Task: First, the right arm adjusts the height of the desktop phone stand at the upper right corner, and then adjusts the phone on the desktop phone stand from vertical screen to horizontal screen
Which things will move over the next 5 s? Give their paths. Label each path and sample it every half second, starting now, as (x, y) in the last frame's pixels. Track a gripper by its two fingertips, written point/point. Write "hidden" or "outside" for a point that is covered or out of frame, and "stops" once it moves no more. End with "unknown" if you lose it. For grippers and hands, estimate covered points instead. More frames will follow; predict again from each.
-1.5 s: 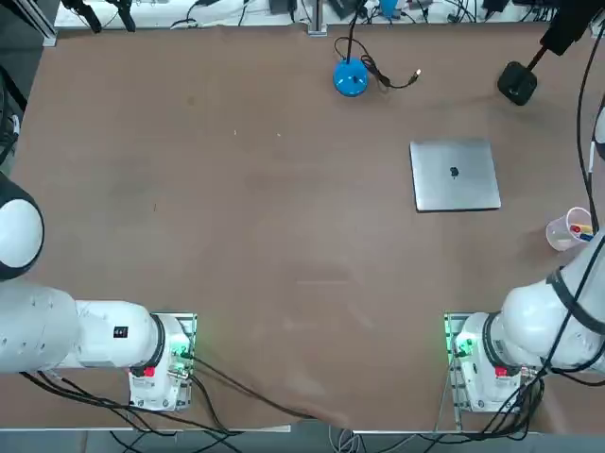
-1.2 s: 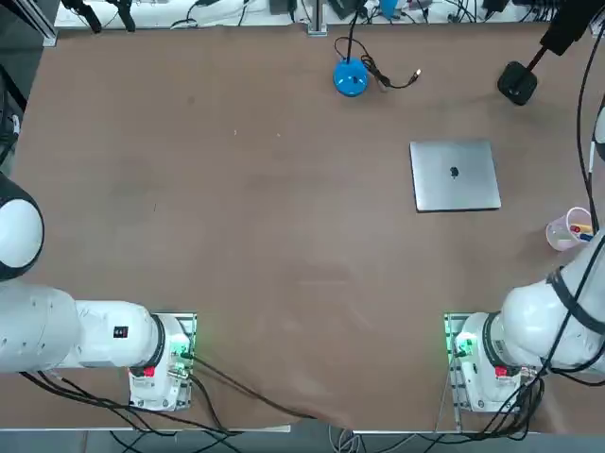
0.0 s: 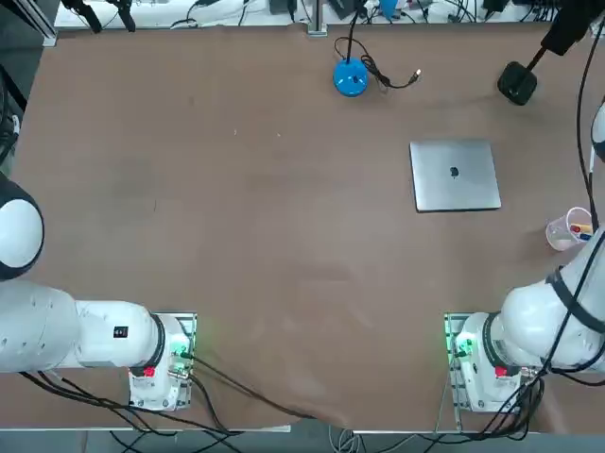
black phone: (568, 28) (564, 34) (559, 42) (554, 48) (551, 52) stops
black phone stand: (534, 66) (532, 68) (530, 71) (528, 74) stops
right gripper: (560, 19)/(582, 32) (556, 24)/(579, 37) (550, 30)/(573, 43) (545, 37)/(568, 50) (543, 41)/(565, 54) (541, 42)/(564, 56) (539, 38)/(567, 54) (541, 33)/(572, 46) (537, 28)/(567, 34) (521, 21)/(554, 22) (506, 32)/(534, 27)

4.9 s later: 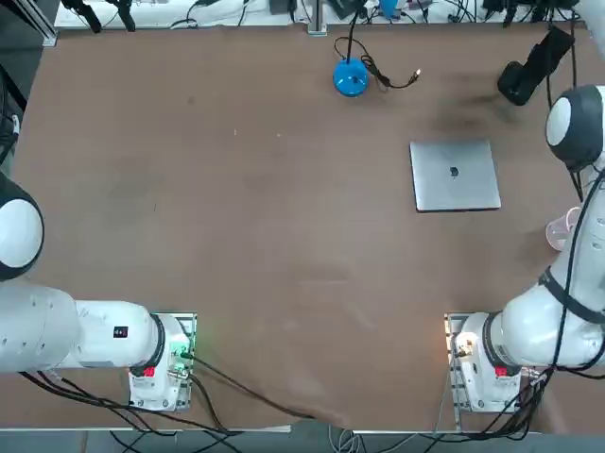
right gripper: (506, 26)/(535, 23) (506, 50)/(532, 39) (502, 60)/(529, 45) (506, 65)/(533, 45) (515, 65)/(543, 44) (525, 59)/(556, 45) (531, 51)/(564, 50) (534, 46)/(566, 56) (535, 45)/(566, 60) stops

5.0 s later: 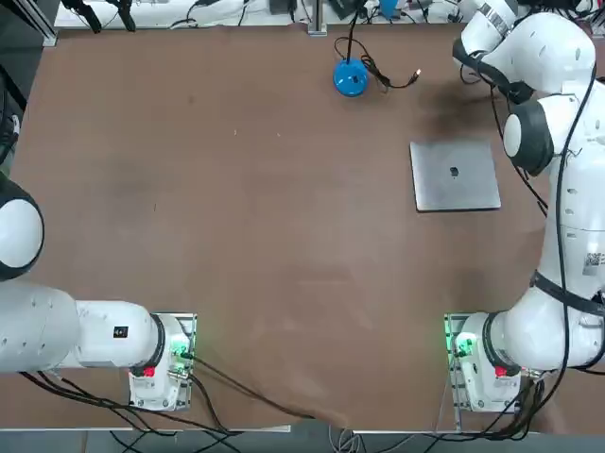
right gripper: (539, 47)/(562, 60) (539, 47)/(562, 60) (540, 46)/(561, 61) (541, 45)/(559, 63) (543, 44)/(558, 64) (544, 43)/(556, 64) (546, 43)/(554, 65) (548, 43)/(552, 65) stops

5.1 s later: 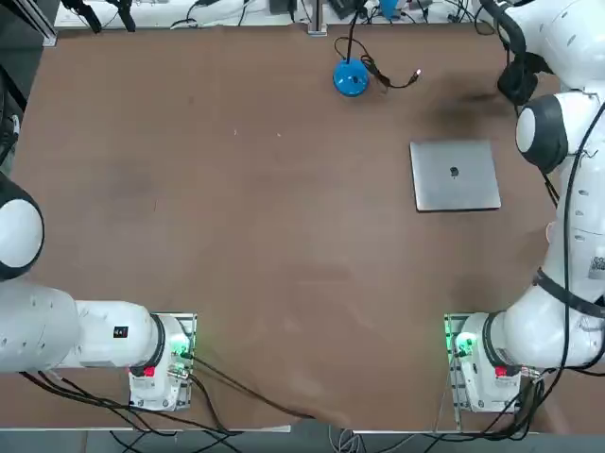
right gripper: (552, 42)/(548, 65) (554, 42)/(547, 65) (555, 42)/(545, 65) (556, 43)/(544, 65) (557, 43)/(544, 64) (557, 43)/(544, 64) (560, 40)/(542, 67) (559, 38)/(540, 65) (556, 36)/(536, 60) (558, 28)/(532, 23) outside

